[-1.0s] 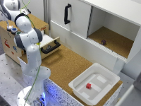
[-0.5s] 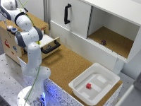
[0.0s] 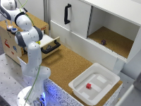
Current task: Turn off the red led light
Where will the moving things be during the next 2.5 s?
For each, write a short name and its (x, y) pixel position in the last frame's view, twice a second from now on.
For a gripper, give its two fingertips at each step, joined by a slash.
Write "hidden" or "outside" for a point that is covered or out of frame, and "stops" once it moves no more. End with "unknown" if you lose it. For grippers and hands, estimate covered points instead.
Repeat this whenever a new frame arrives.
gripper: (12, 20)/(7, 22) (10, 22)/(9, 22) (10, 23)/(10, 23) (10, 19)/(10, 19) (16, 18)/(12, 20) (28, 20)/(20, 22)

